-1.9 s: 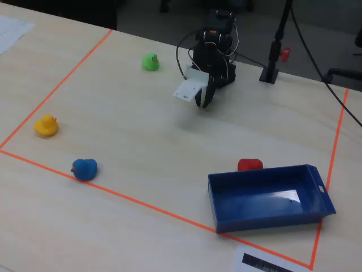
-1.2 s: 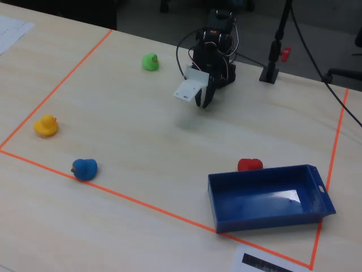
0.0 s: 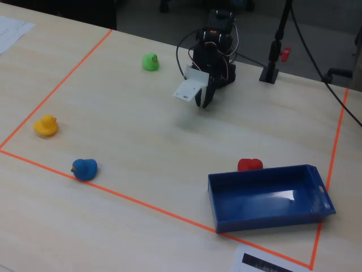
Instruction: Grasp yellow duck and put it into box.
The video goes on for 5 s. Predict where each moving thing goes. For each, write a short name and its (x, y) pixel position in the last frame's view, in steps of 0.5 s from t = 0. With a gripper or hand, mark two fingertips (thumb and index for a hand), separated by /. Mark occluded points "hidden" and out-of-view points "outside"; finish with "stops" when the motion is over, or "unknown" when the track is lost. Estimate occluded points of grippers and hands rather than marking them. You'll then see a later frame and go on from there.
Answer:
human hand: outside outside outside outside outside outside outside outside (361, 138)/(361, 160) (361, 142)/(361, 167) (361, 144)/(360, 169)
gripper: (200, 108)/(202, 108) (200, 107)/(200, 107) (193, 113)/(193, 113) (162, 101)/(162, 101) (117, 91)/(117, 91) (87, 101)/(87, 101) (73, 105)/(73, 106) (61, 110)/(63, 117) (47, 110)/(49, 118) (43, 112)/(44, 120) (45, 119)/(46, 124)

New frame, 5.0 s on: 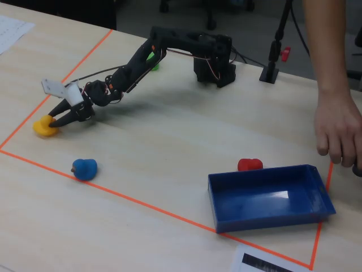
yellow rubber duck: (46, 126) (44, 121) (88, 116) (160, 114) (224, 118) (250, 148) (268, 176) (271, 198) (265, 201) (267, 204) (268, 205)
gripper: (45, 119)/(46, 124) (44, 116)/(44, 118) (89, 113)/(89, 114) (158, 112)/(160, 113) (227, 109)/(229, 109) (254, 139)/(256, 139) (267, 175)/(269, 175) (272, 198)/(275, 198) (258, 204)/(270, 203) (235, 173)/(241, 173) (185, 106)/(185, 106)

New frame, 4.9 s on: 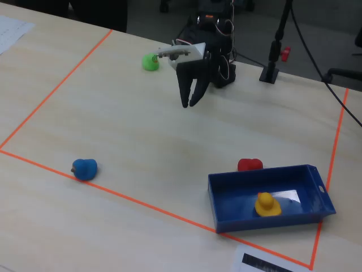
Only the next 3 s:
gripper: (185, 109)/(185, 109) (203, 109)/(203, 109) stops

